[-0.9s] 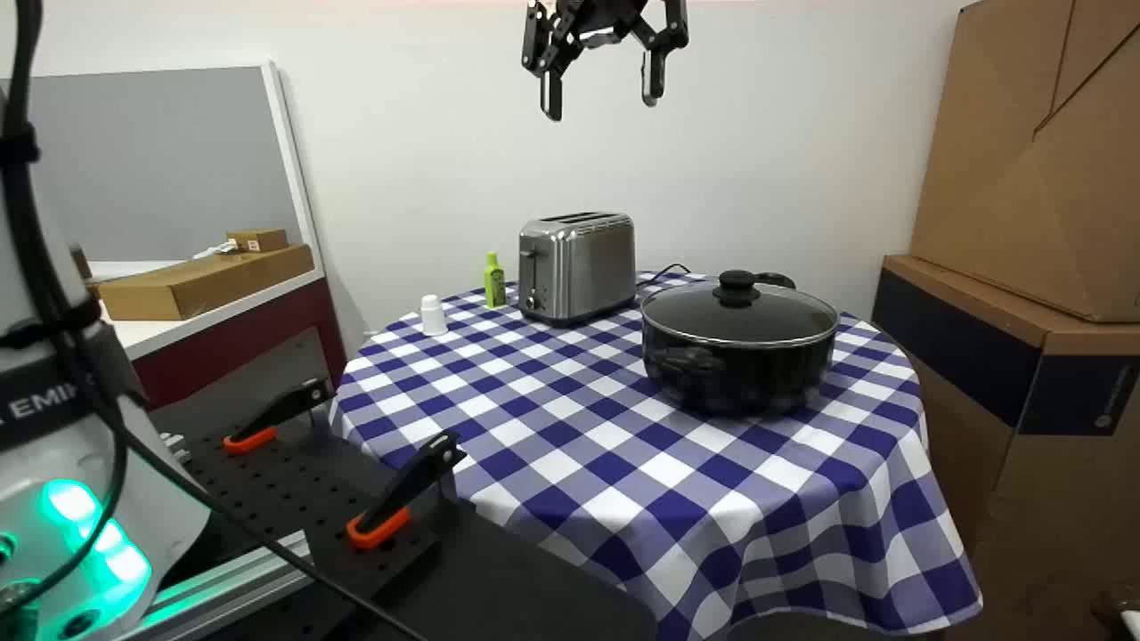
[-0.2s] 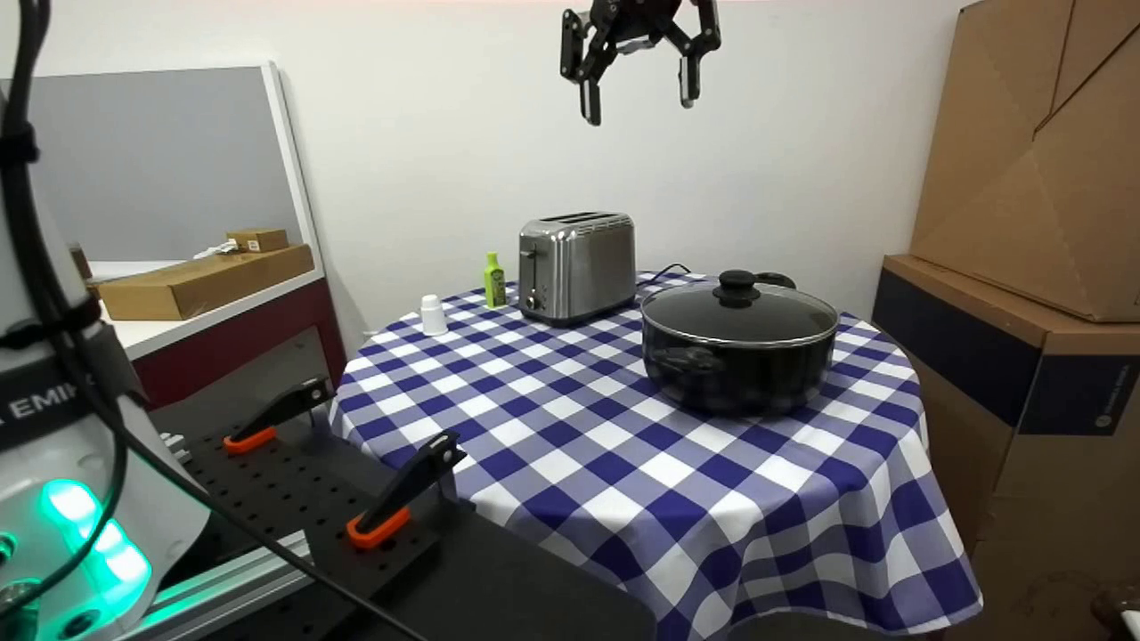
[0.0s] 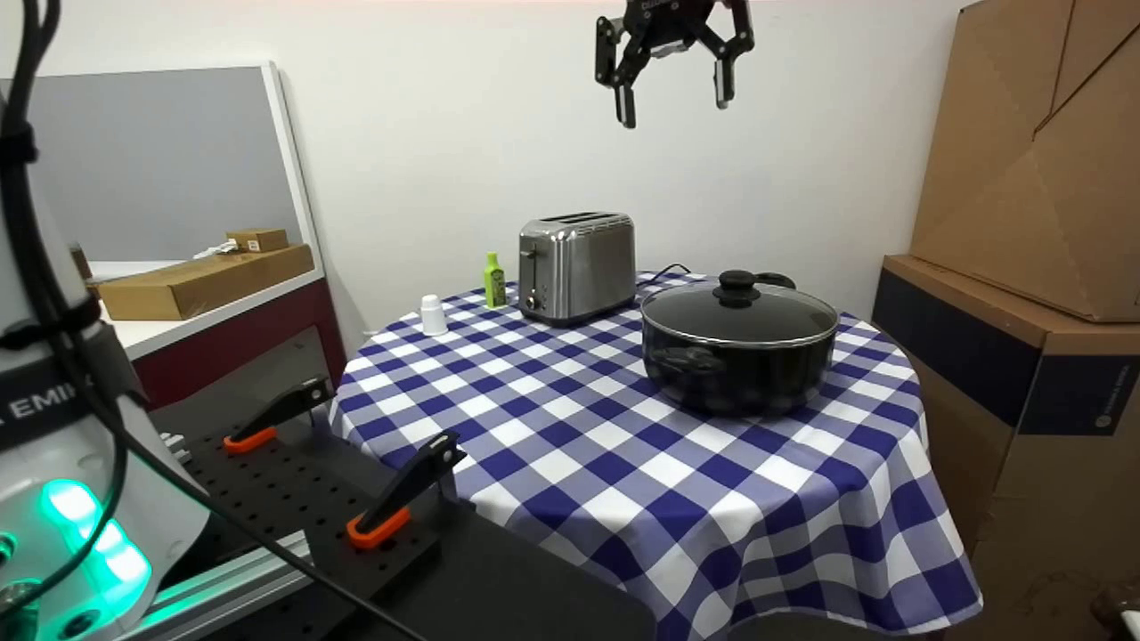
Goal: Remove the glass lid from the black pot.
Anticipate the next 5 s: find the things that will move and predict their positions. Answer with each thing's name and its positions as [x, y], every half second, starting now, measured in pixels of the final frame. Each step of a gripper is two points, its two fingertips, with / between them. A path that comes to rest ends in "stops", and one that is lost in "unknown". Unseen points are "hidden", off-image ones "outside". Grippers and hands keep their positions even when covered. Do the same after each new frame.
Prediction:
glass lid with black knob: [739, 312] [739, 312] [739, 312] [739, 312] [739, 312] [740, 312] [742, 310] [745, 294] [738, 273] [676, 255] [613, 247]
gripper: [722, 109]/[636, 129] [792, 136]/[707, 156] [812, 182]/[731, 193] [796, 216]/[721, 219] [783, 257]/[712, 256] [779, 278]/[710, 277] [759, 289]/[722, 288] [759, 287]/[722, 287] [762, 245]/[724, 247] [696, 232]/[660, 234] [633, 225]/[598, 228]

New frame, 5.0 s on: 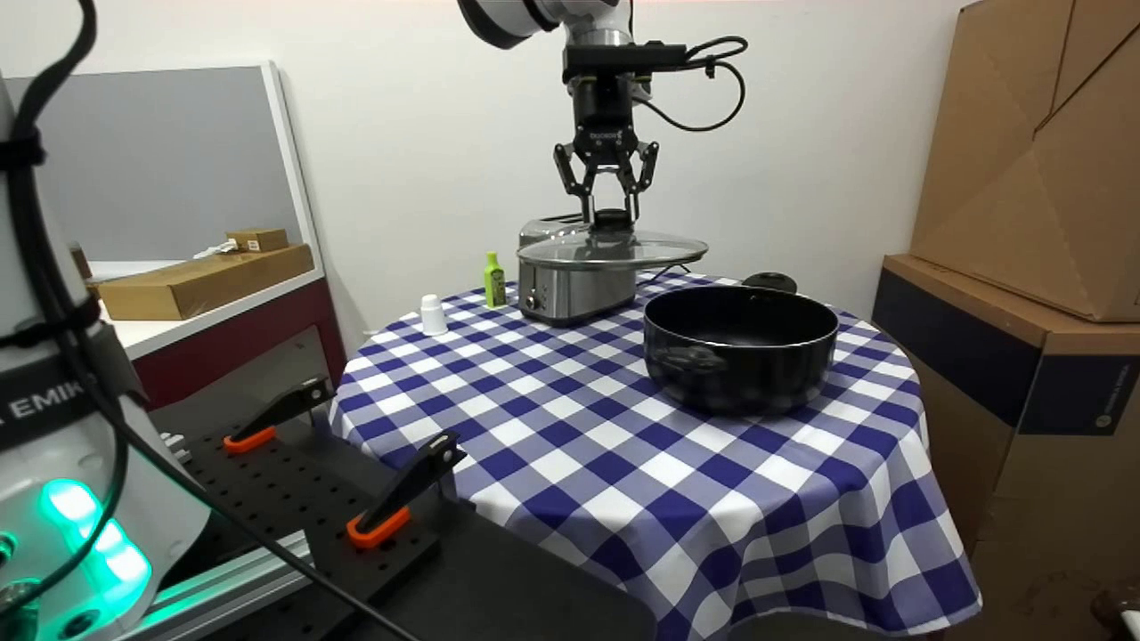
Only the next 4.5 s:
glass lid with black knob: [613, 247] [561, 270] [529, 292] [539, 316] [550, 339] [559, 362] [562, 369] stops
gripper: [633, 225]/[598, 228] [581, 248]/[547, 252] [549, 268]/[518, 272] [562, 308]/[533, 315] [571, 321]/[544, 328] [575, 338]/[547, 344] [587, 339]/[546, 350] [612, 296]/[551, 301] [658, 224]/[586, 225] [692, 198]/[623, 206]

